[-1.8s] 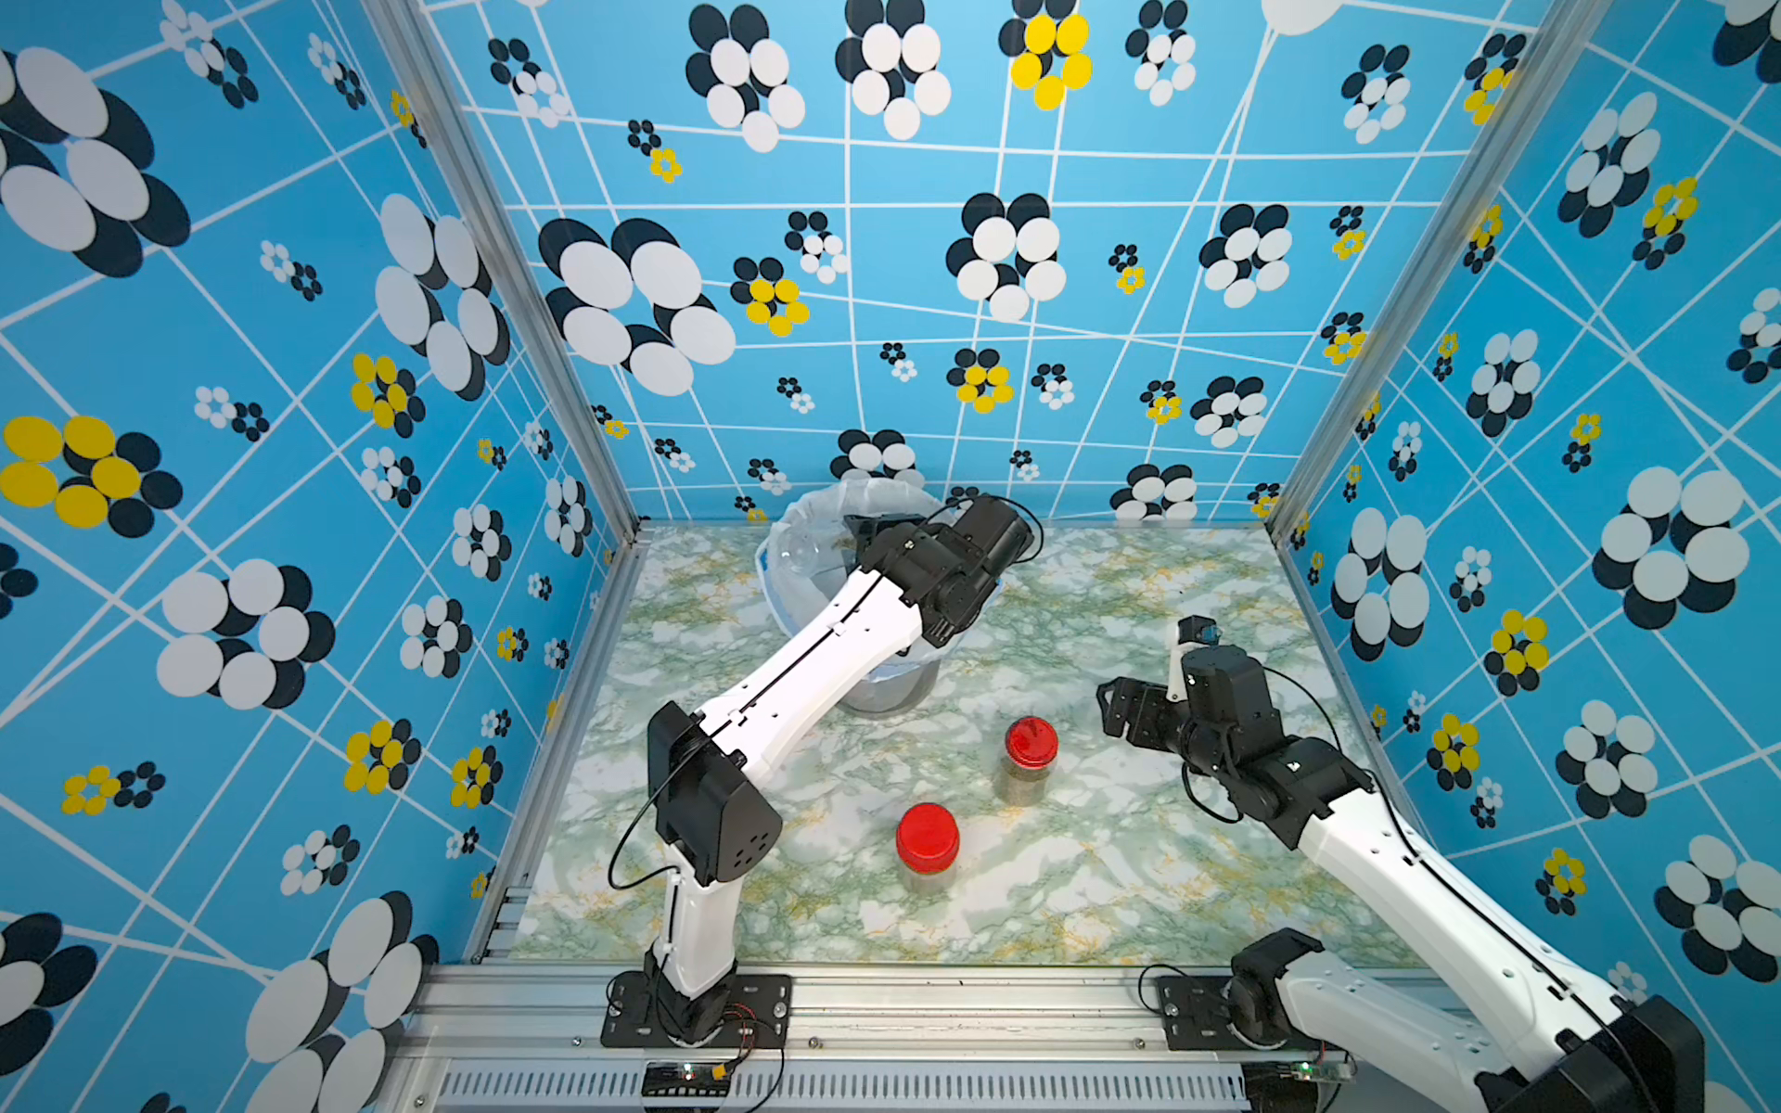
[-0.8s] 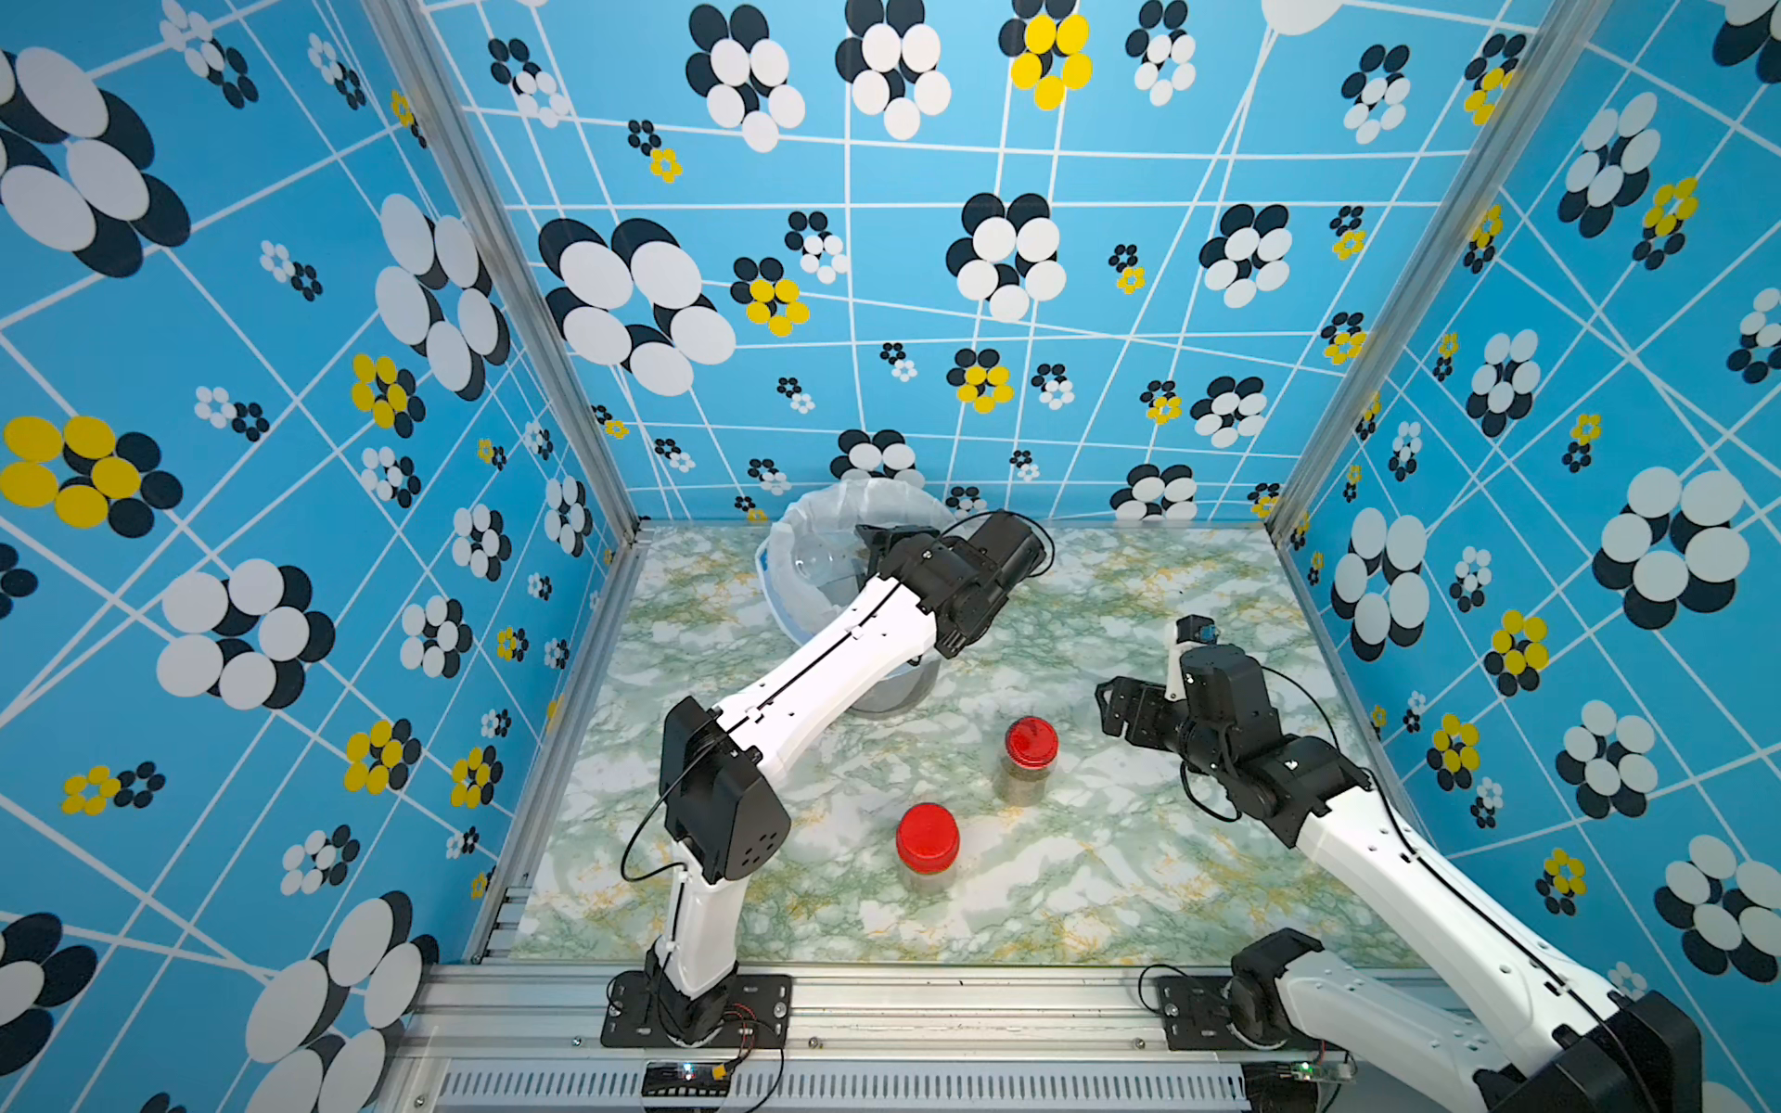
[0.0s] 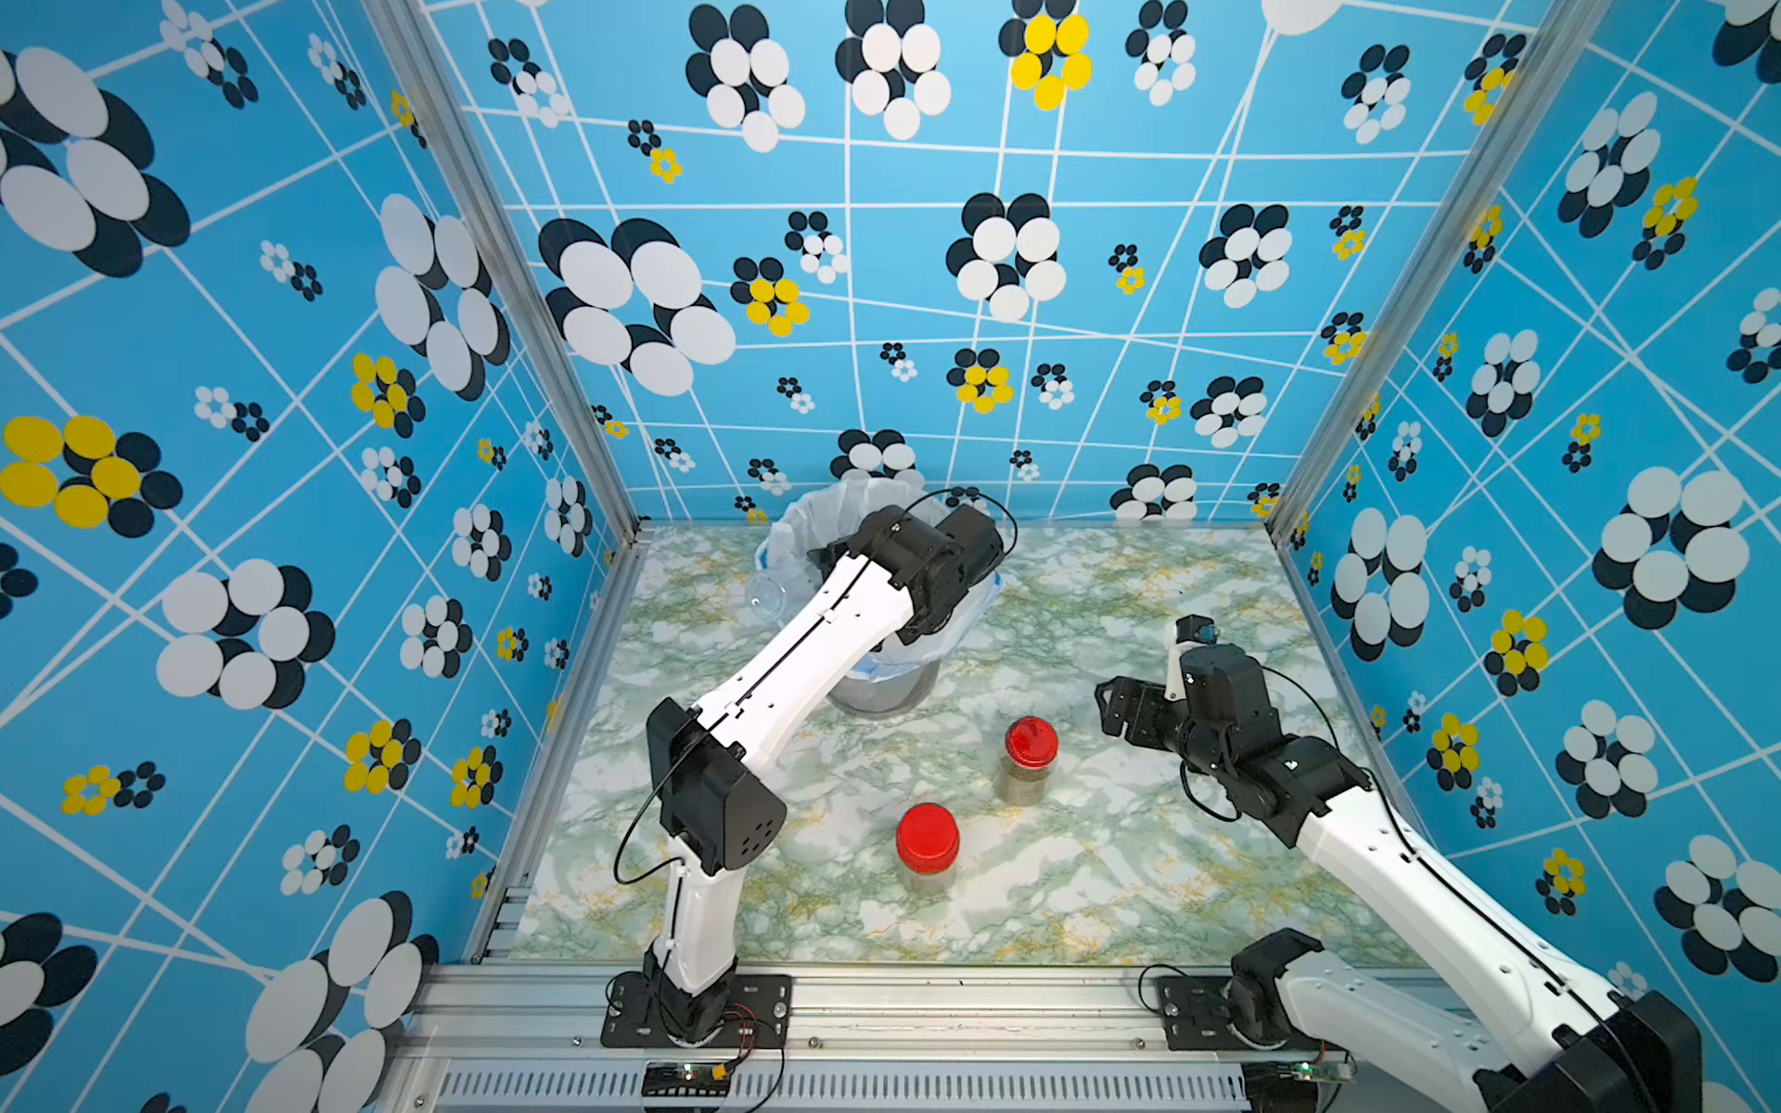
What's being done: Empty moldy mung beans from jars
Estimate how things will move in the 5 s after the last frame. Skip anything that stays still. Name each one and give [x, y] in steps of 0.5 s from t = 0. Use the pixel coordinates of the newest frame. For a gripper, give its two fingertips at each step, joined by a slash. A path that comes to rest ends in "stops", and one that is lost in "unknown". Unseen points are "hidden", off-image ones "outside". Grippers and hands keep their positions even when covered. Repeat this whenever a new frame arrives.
clear lidless jar: [788, 587] [827, 559] [824, 556] [807, 543] hidden hidden [885, 515] stops
robot's left gripper: [814, 555]/[819, 587] [833, 527]/[833, 558] [833, 521]/[833, 552] [827, 517]/[841, 546] [804, 556]/[825, 581] [827, 556]/[853, 577] [837, 551]/[866, 566] [861, 542]/[890, 552] [862, 542]/[892, 549] [867, 544]/[897, 550] [877, 548]/[907, 554]
robot's right gripper: [1098, 690]/[1159, 701] [1098, 691]/[1159, 702] [1097, 691]/[1158, 702] [1096, 682]/[1157, 691] [1095, 677]/[1156, 686] [1091, 676]/[1150, 684] [1041, 627]/[1078, 637] [923, 631]/[957, 639] [862, 615]/[901, 624] [840, 605]/[881, 617] [839, 592]/[875, 606]

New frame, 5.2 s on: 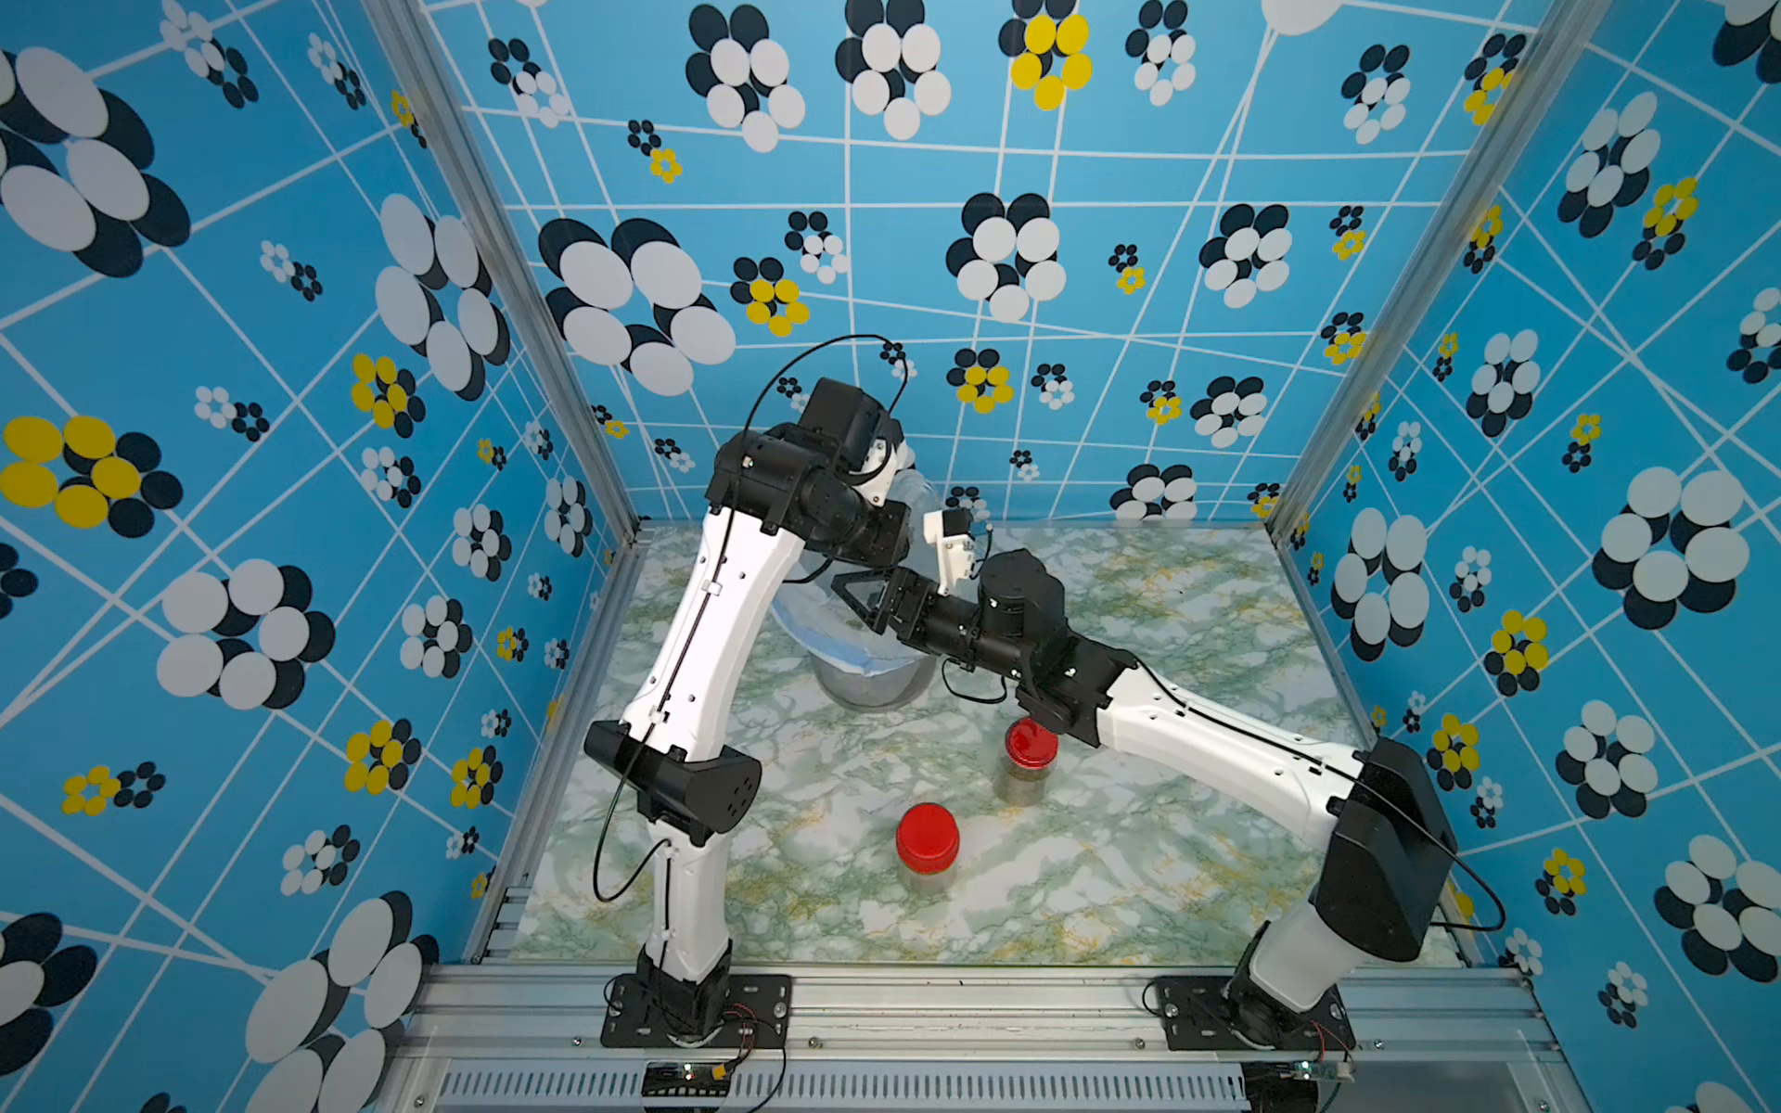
clear lidless jar: [893, 526] [893, 525] [892, 521] [890, 522] [890, 533] [892, 526] [889, 530] [881, 551] [879, 563] [877, 551] [885, 523]
robot's left gripper: [878, 546]/[907, 553] [880, 540]/[910, 545] [874, 536]/[904, 541] [853, 530]/[901, 537] [835, 532]/[891, 542] [776, 499]/[844, 509] [763, 500]/[832, 510] stops
robot's right gripper: [834, 581]/[868, 598] [826, 582]/[851, 597] [825, 585]/[849, 599] [824, 588]/[850, 603] [827, 602]/[854, 617] [854, 581]/[880, 601] [860, 578]/[883, 603] [851, 592]/[873, 626] [851, 581]/[870, 624] [840, 559]/[856, 603] [861, 548]/[885, 581]

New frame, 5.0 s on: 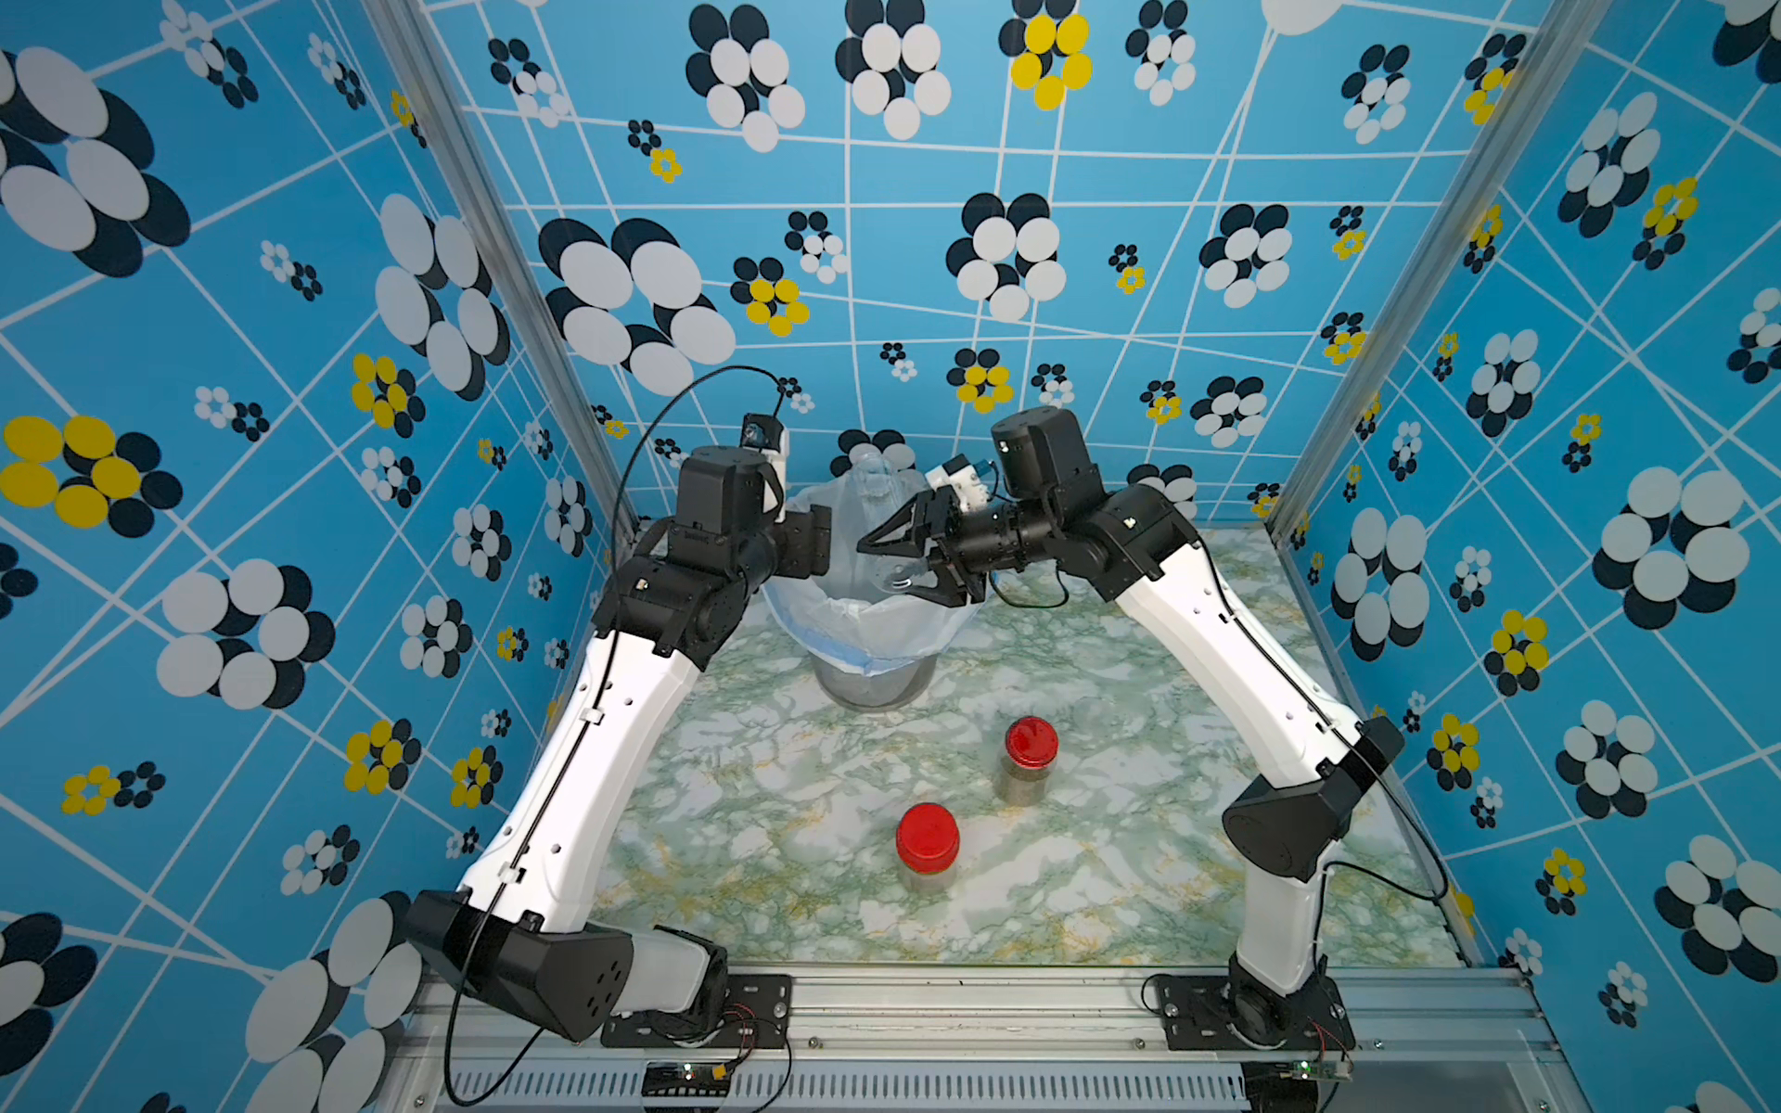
clear lidless jar: [885, 523] [947, 522] [1006, 519] [1045, 506] [1017, 475] [929, 501] [896, 530] [864, 559] [856, 564] [855, 562] [850, 549]
robot's left gripper: [753, 509]/[824, 518] [752, 507]/[826, 516] [766, 561]/[836, 576] [767, 568]/[837, 584] [767, 578]/[837, 593] [751, 580]/[824, 593] [735, 585]/[809, 597] stops
robot's right gripper: [861, 548]/[885, 581] [914, 567]/[944, 577] [994, 596]/[1032, 584] [1020, 576]/[1062, 564] [1025, 551]/[1070, 532] [986, 563]/[1016, 525] [989, 573]/[998, 530] [987, 558]/[983, 516] [985, 552]/[976, 511] [984, 545]/[974, 504] [980, 521]/[978, 478]

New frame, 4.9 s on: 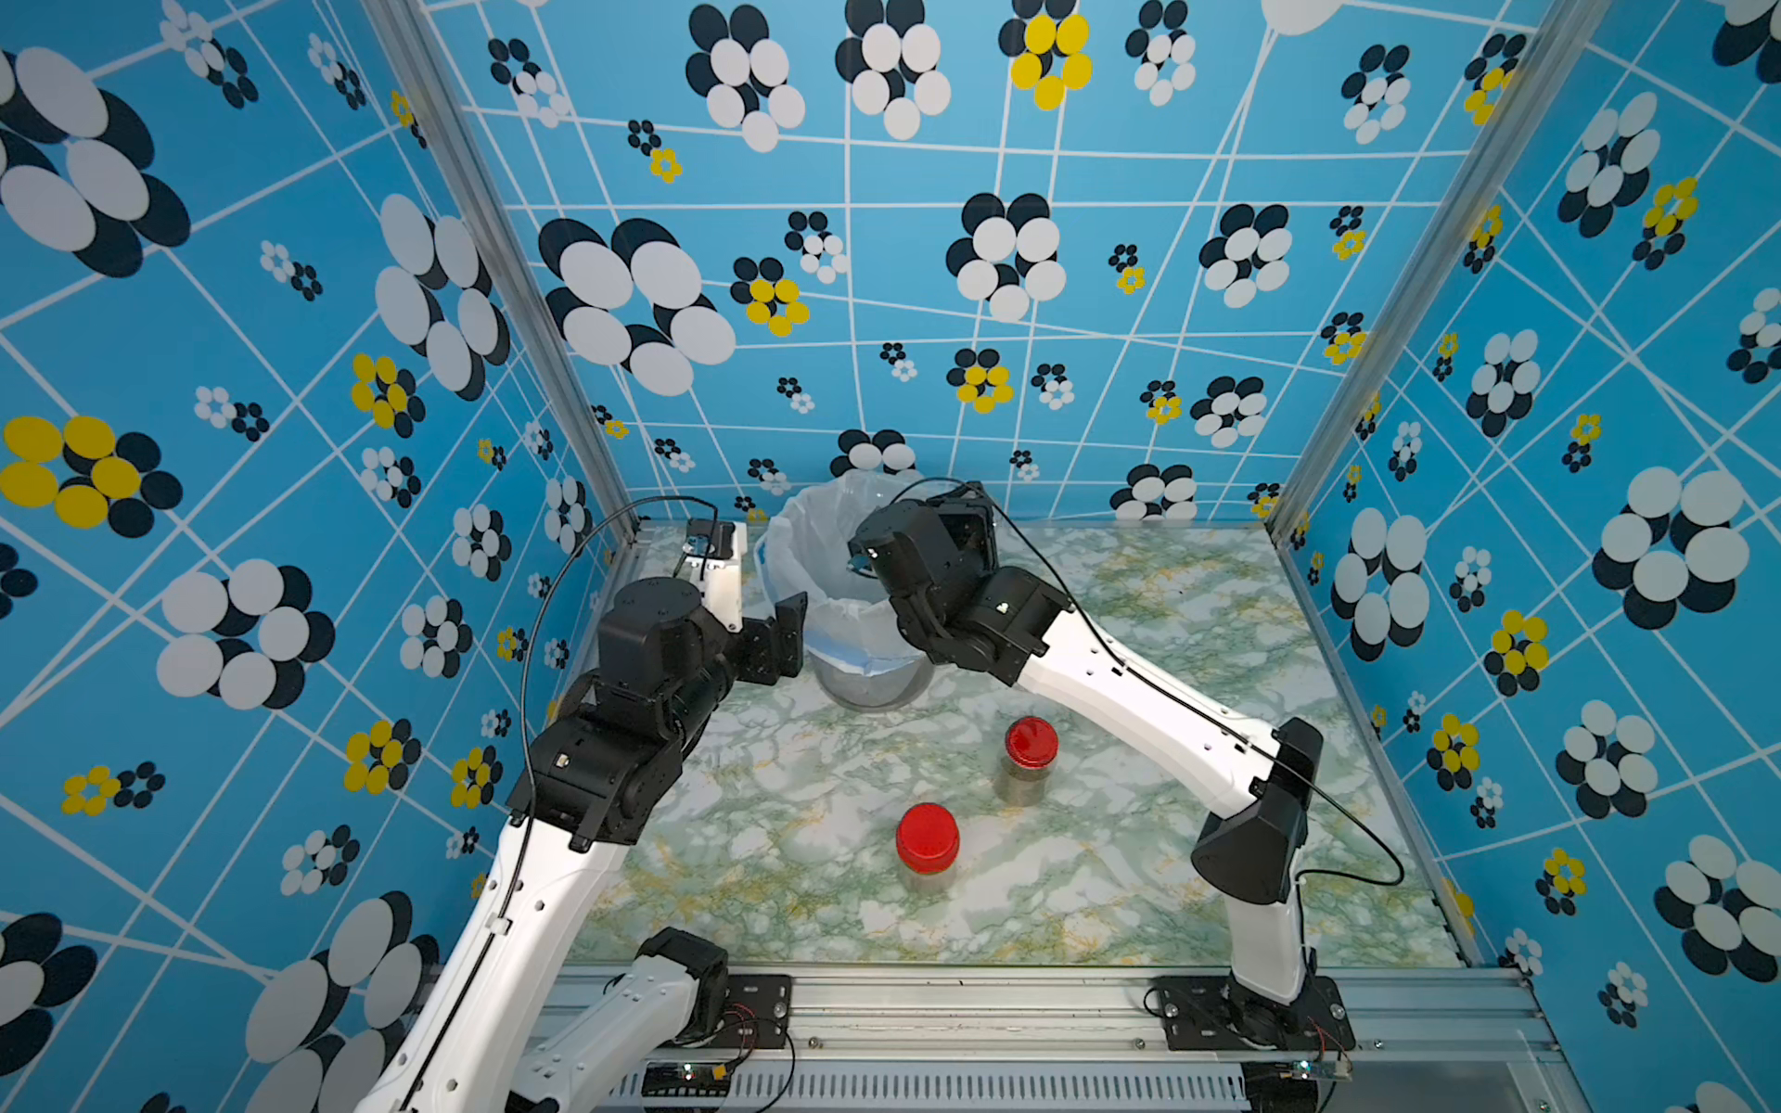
clear lidless jar: [849, 543] [853, 573] [867, 543] [887, 497] [907, 451] [1030, 487] [1088, 570] [1088, 593] [1089, 592] [1088, 584] [1072, 568]
robot's left gripper: [730, 588]/[805, 599] [731, 589]/[806, 600] [733, 590]/[807, 601] [736, 594]/[809, 603] [742, 594]/[814, 603] [755, 592]/[826, 601] [871, 589]/[935, 613] [1012, 570]/[1065, 595] [1073, 560]/[1125, 590] [1102, 562]/[1130, 576] [1085, 548]/[1117, 568]
robot's right gripper: [980, 525]/[974, 483] [981, 555]/[972, 513] [993, 578]/[982, 537] [984, 529]/[981, 486] [996, 494]/[1009, 450] [1073, 560]/[1112, 530] [1089, 640]/[1134, 619] [1078, 661]/[1122, 642] [1077, 670]/[1120, 649] [1074, 671]/[1117, 651] [1056, 690]/[1126, 653]

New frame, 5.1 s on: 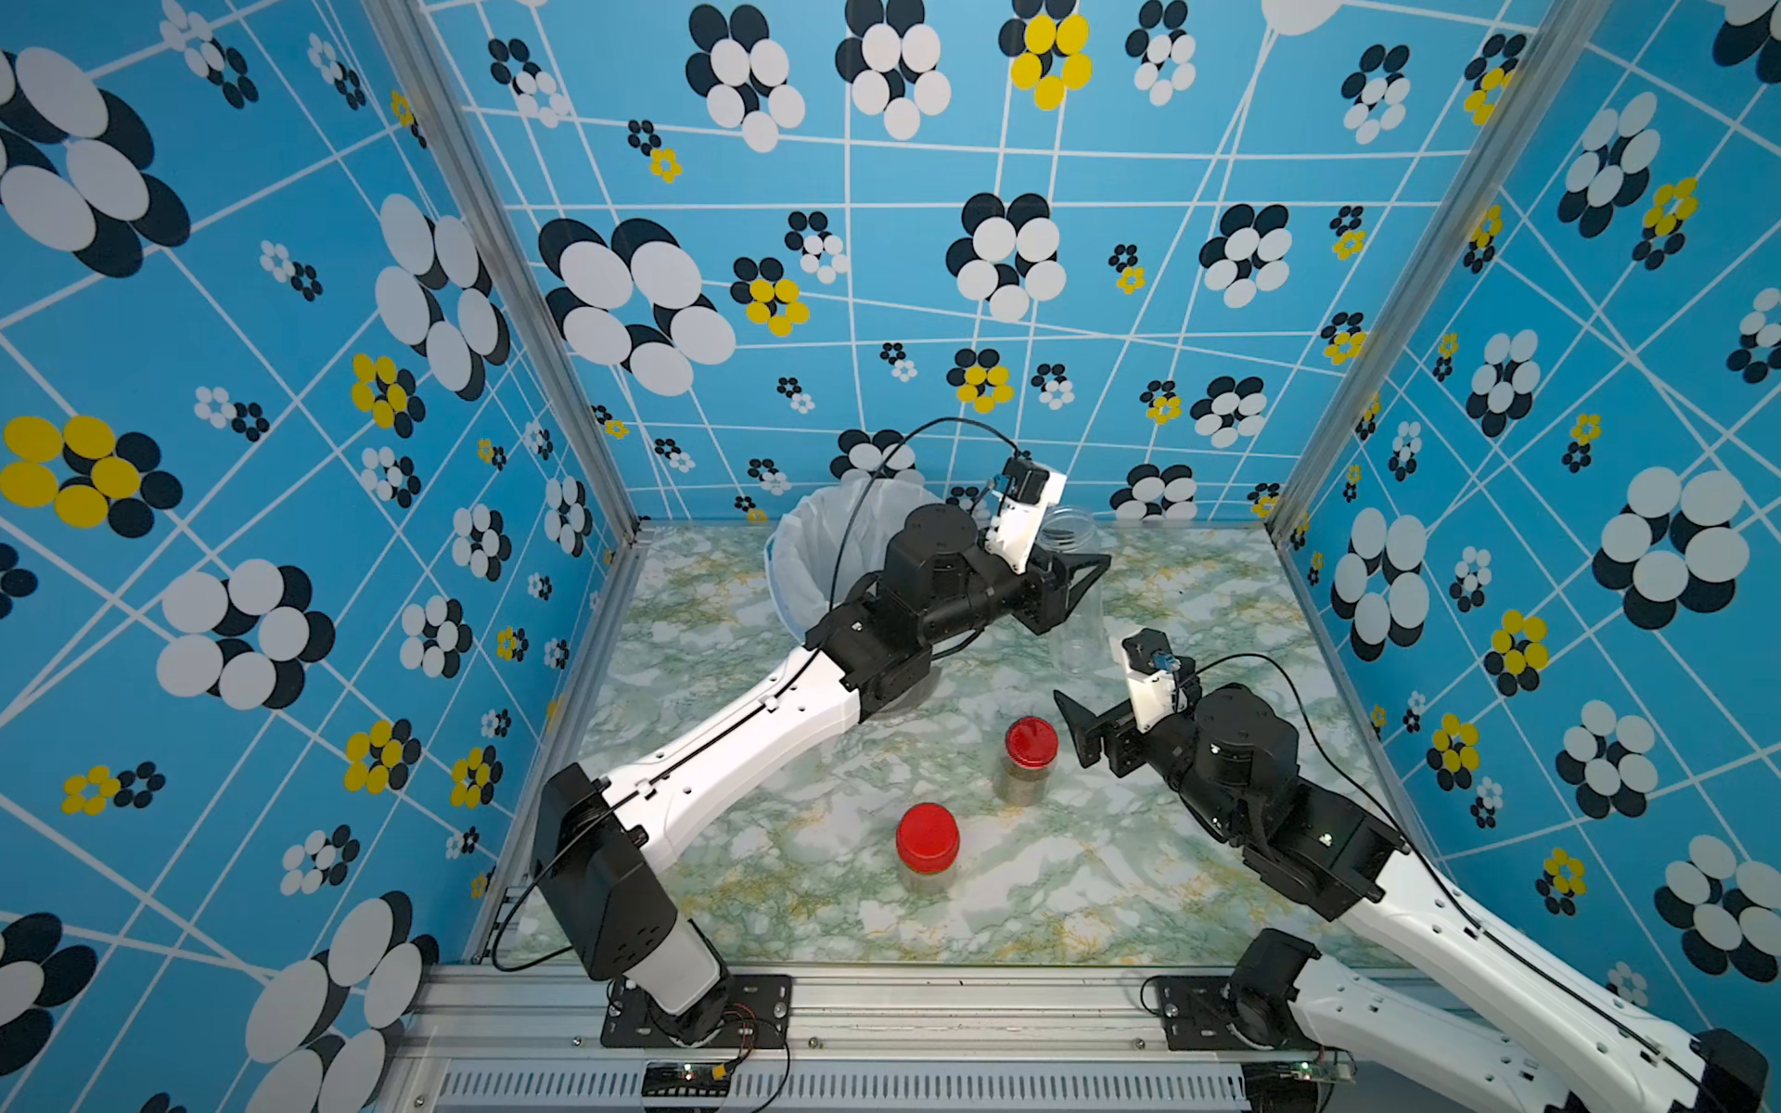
clear lidless jar: [1069, 565] [909, 614] hidden hidden hidden hidden hidden hidden hidden hidden hidden
robot's left gripper: [1075, 538]/[1108, 559] [901, 559]/[943, 585] [808, 653]/[850, 668] [728, 675]/[769, 671] [750, 665]/[788, 663] [750, 641]/[787, 638] [760, 647]/[796, 641] [759, 654]/[796, 644] [759, 656]/[817, 645] [764, 661]/[825, 650] [768, 680]/[833, 671]
robot's right gripper: [1057, 694]/[1127, 654] [1077, 674]/[1155, 647] [1072, 673]/[1149, 649] [1053, 694]/[1124, 668] [1030, 713]/[1096, 682] [1026, 718]/[1091, 686] [1030, 720]/[1095, 688] [1028, 735]/[1090, 700] [1019, 748]/[1077, 711] [1015, 763]/[1074, 730] [1012, 763]/[1066, 735]

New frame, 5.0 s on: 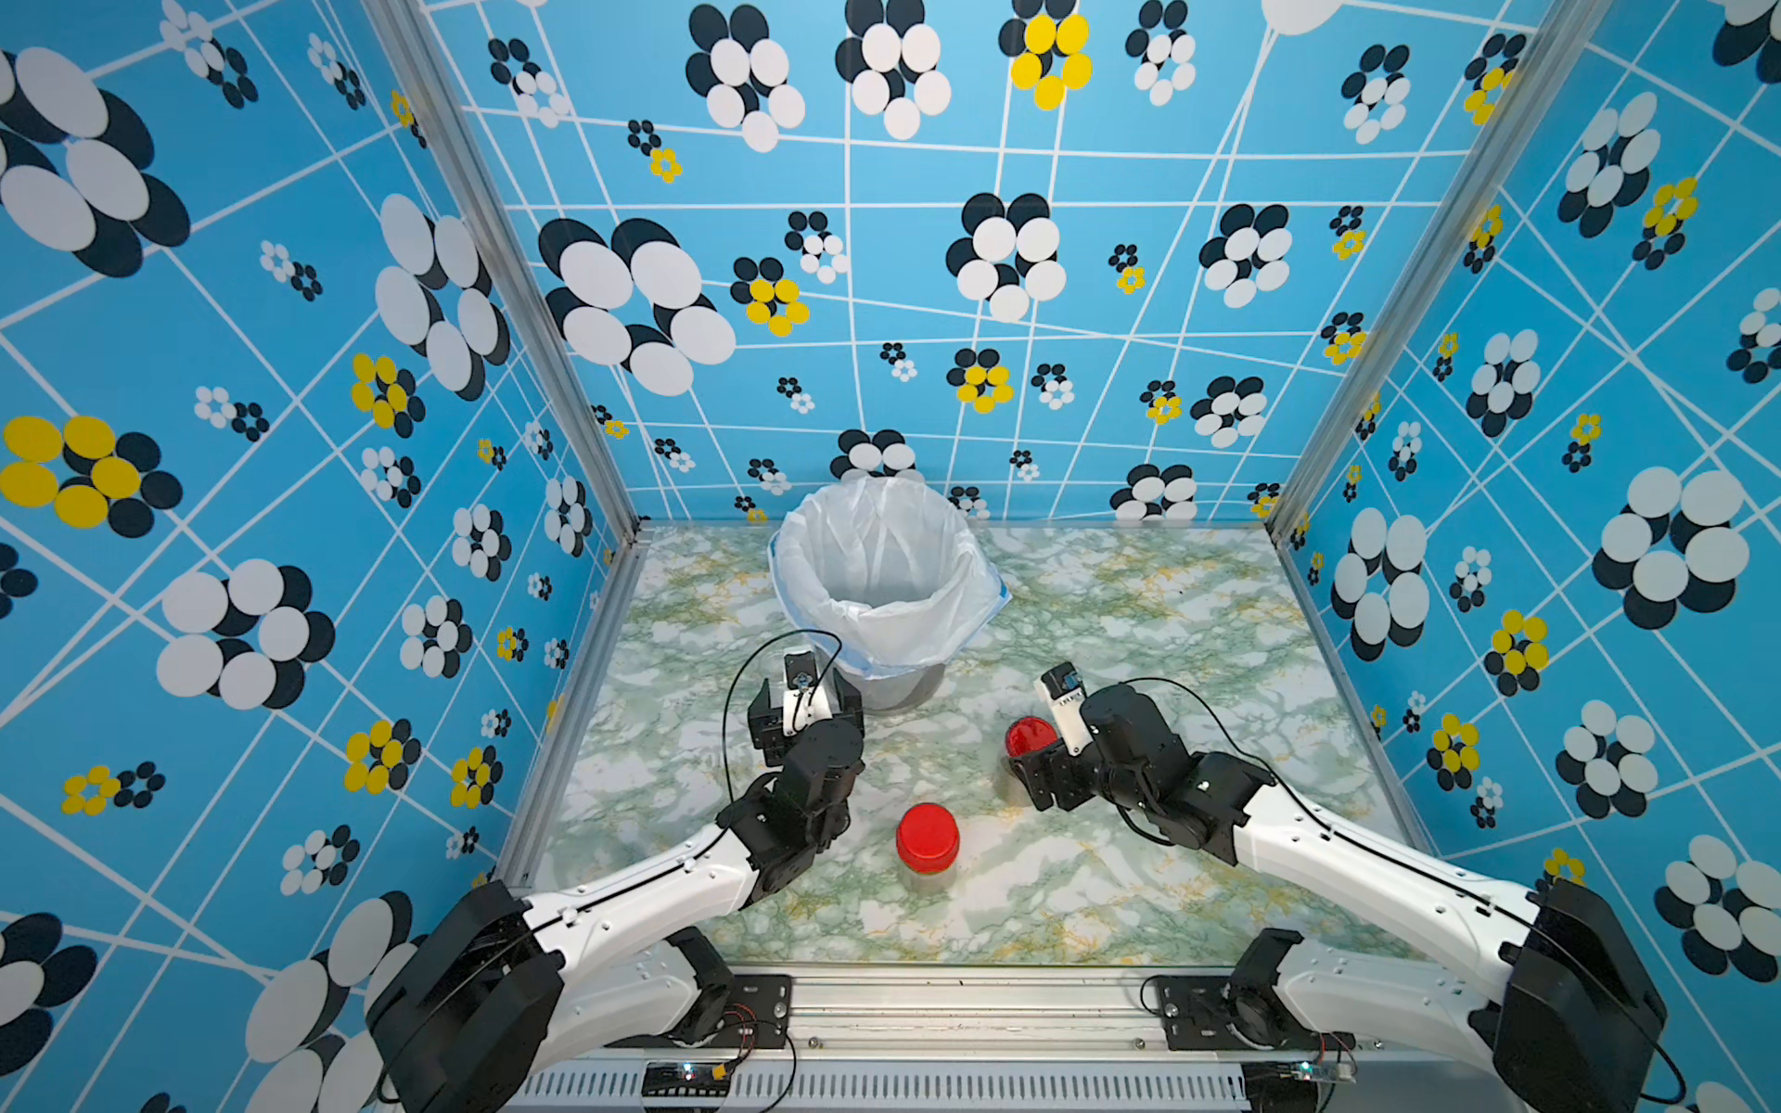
red-lidded jar of mung beans: [1027, 760] [1028, 758] [1030, 752] [1033, 726] [1044, 681] [1052, 664] [1052, 662] [1052, 659] [1031, 643] [999, 623] [982, 612]
robot's left gripper: [770, 681]/[835, 672] [783, 698]/[852, 698] [804, 697]/[874, 707] [856, 697]/[923, 728] [942, 697]/[995, 760] [1004, 662]/[1051, 729] [1026, 634]/[1072, 700] [1045, 629]/[1081, 684] [1040, 625]/[1074, 676] [993, 601]/[1032, 645] [950, 588]/[992, 624]
robot's right gripper: [1012, 763]/[1065, 734] [1012, 750]/[1057, 729] [1015, 747]/[1055, 729] [1019, 719]/[1060, 701] [1031, 669]/[1076, 652] [1038, 656]/[1085, 641] [1047, 649]/[1093, 635] [1048, 643]/[1093, 631] [1040, 632]/[1084, 619] [997, 590]/[1035, 574] [982, 593]/[1027, 570]

